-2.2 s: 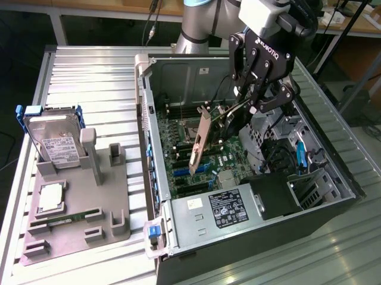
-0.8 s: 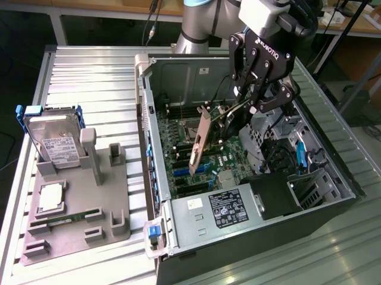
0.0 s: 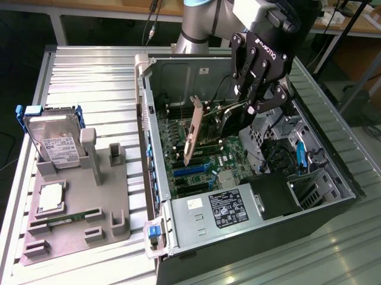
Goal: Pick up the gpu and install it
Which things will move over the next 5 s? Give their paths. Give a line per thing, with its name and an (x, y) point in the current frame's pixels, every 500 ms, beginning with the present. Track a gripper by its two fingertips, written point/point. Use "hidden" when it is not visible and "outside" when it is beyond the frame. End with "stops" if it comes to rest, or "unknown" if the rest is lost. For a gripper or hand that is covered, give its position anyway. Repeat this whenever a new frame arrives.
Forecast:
graphics card: (218, 125) (218, 122) (217, 121) (218, 122) (216, 126) (215, 131) (213, 136) (212, 137) (211, 139) (209, 144) (208, 147)
black robot gripper: (243, 115)/(239, 108) (242, 115)/(239, 108) (242, 115)/(239, 108) (242, 116)/(240, 109) (240, 121)/(238, 114) (238, 127)/(235, 120) (235, 132)/(233, 125) (234, 134)/(232, 127) (233, 137)/(230, 129) (230, 141)/(227, 134) (228, 144)/(226, 137)

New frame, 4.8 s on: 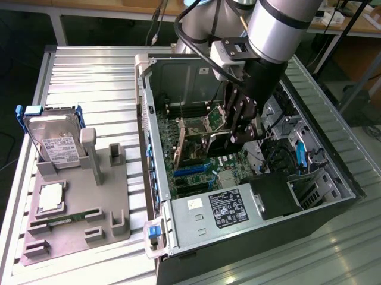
graphics card: (208, 147) (207, 147) (205, 147) (203, 145) (201, 144) (201, 145) (197, 150) (194, 154) (192, 157) (189, 158) (189, 159)
black robot gripper: (228, 144)/(226, 137) (227, 144)/(225, 137) (225, 145)/(223, 138) (221, 143)/(219, 136) (218, 142)/(216, 135) (217, 143)/(215, 136) (213, 148)/(211, 141) (210, 152)/(208, 145) (207, 154)/(205, 147) (204, 156)/(202, 149) (204, 157)/(202, 150)

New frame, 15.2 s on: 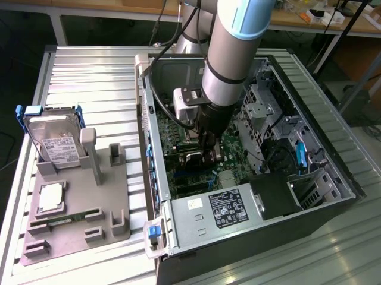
black robot gripper: (202, 163)/(200, 156) (202, 163)/(200, 156) (202, 163)/(200, 156) (202, 163)/(200, 156) (201, 164)/(199, 157) (200, 164)/(199, 157) (200, 165)/(198, 157) (200, 165)/(198, 156) (200, 162)/(199, 152) (201, 157)/(199, 147) (201, 151)/(199, 141)

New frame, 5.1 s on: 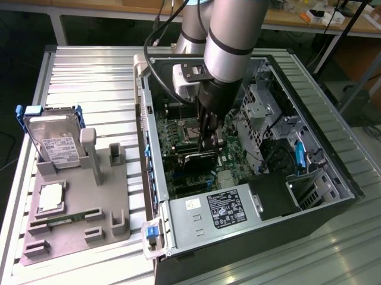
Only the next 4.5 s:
black robot gripper: (201, 150)/(199, 140) (201, 149)/(200, 140) (201, 149)/(200, 141) (201, 148)/(200, 142) (201, 147)/(200, 143) (200, 148)/(199, 144) (198, 151)/(197, 147) (197, 154)/(196, 150) (196, 157)/(195, 153) (195, 158)/(194, 153)

